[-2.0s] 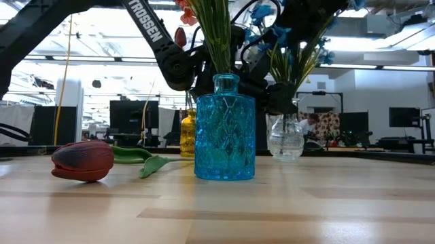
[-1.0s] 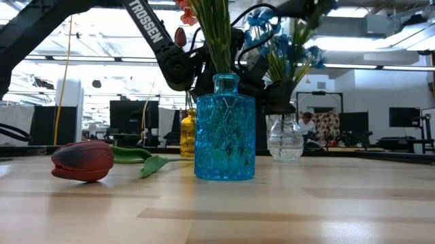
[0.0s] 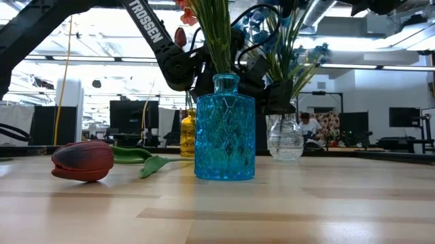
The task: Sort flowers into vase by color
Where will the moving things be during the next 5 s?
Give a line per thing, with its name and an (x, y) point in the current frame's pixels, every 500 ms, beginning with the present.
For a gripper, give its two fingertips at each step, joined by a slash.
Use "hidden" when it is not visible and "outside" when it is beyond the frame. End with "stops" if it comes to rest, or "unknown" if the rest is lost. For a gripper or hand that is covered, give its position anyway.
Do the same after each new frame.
robot's left gripper: (284, 111)/(293, 110) (284, 111)/(293, 110) (283, 111)/(293, 110) (283, 112)/(294, 111) (276, 114)/(295, 114) (264, 102)/(279, 108) (239, 85)/(246, 87) (202, 80)/(194, 77) (171, 91)/(153, 84) (179, 107)/(141, 114) (181, 110)/(150, 123)

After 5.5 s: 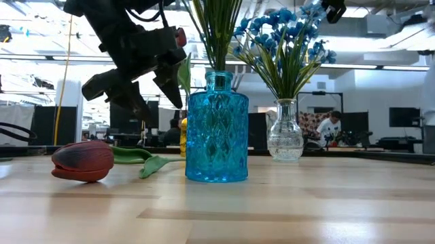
red tulip with green leaves: (109, 161) (109, 161) (109, 161) (109, 161) (109, 161) (123, 161) (188, 161) (208, 161) (181, 154) (149, 137) (143, 91)
blue glass vase: (217, 131) (217, 131) (217, 131) (217, 131) (217, 131) (217, 131) (222, 131) (238, 133) stops
orange flower bunch: (216, 37) (216, 37) (216, 37) (216, 37) (216, 37) (216, 37) (221, 37) (234, 39) stops
robot's left gripper: (179, 108)/(156, 125) (165, 105)/(141, 118) (178, 110)/(158, 117) (195, 142)/(165, 155) (193, 158)/(164, 169) (182, 163)/(166, 168) (173, 166)/(172, 166) (168, 167)/(168, 167) (140, 155)/(140, 155) (108, 130)/(108, 130) (104, 93)/(104, 93)

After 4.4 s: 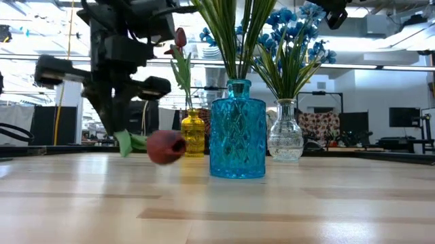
red tulip with green leaves: (151, 145) (141, 104) (150, 35) (152, 20) (151, 10) (150, 18) (161, 28) (175, 36) (185, 46) (189, 49) (192, 61)
robot's left gripper: (113, 136)/(113, 136) (103, 100)/(103, 100) (133, 48)/(133, 48) (171, 10)/(171, 10) outside (152, 28)/(152, 28) (168, 35)/(168, 35) (179, 44)/(179, 44) (191, 53)/(191, 53) (193, 58)/(193, 58) (195, 70)/(195, 70)
robot's right gripper: outside outside outside outside outside outside outside outside/(302, 4) stops

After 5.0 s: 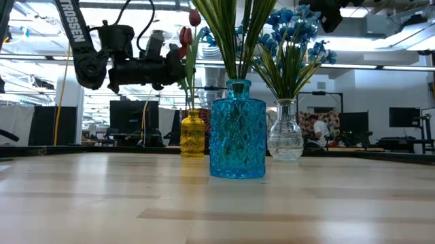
red tulip with green leaves: (192, 61) (192, 73) stops
robot's left gripper: (195, 70)/(195, 70) (194, 76)/(198, 73) (189, 80)/(196, 76) (179, 76)/(186, 72) (170, 75)/(176, 71) (150, 76)/(153, 72) (120, 80)/(108, 71) (84, 80)/(51, 63) (10, 101)/outside outside outside
robot's right gripper: outside/(301, 3) outside/(301, 3) outside/(301, 3) outside/(301, 3) outside/(301, 3) outside/(303, 7) outside/(303, 7) outside/(303, 6) outside/(313, 22) (346, 13)/(326, 39) (361, 11)/(338, 41)

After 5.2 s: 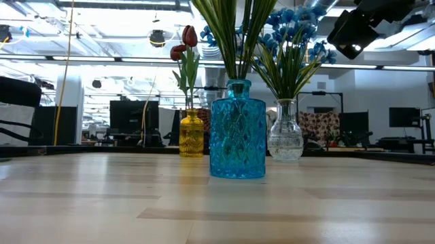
orange flower bunch: hidden hidden (19, 142) (31, 95) (42, 49) (66, 31) (93, 21) (118, 12) (158, 14) (196, 18) (223, 28)
robot's left gripper: outside outside outside outside (61, 44)/(59, 44) (70, 6)/(69, 6) outside outside outside outside outside

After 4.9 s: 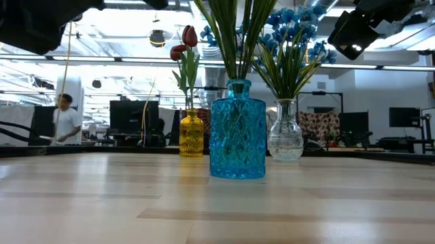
blue glass vase: (238, 133) (239, 134) (236, 134) (226, 133) (218, 133) (211, 133) (208, 133) (202, 132) stops
orange flower bunch: (222, 27) (228, 31) (228, 34) (223, 36) (219, 39) (215, 42) (212, 42) (205, 42) (200, 42) stops
orange flower bunch: (237, 39) (240, 39) (238, 39) (230, 39) (225, 39) (219, 39) (215, 39) (207, 39) (203, 39) stops
robot's left gripper: outside outside outside outside (213, 37)/(213, 35) (213, 43)/(211, 32) (213, 45)/(211, 30) (190, 48)/(183, 34) (158, 33)/(144, 16) (124, 4)/outside (103, 0)/outside
robot's right gripper: (363, 10)/(340, 40) (363, 10)/(340, 40) (363, 10)/(340, 40) (363, 10)/(340, 40) (363, 10)/(340, 40) (363, 9)/(340, 40) (363, 10)/(340, 40) (363, 10)/(340, 40) outside/(343, 31) outside outside

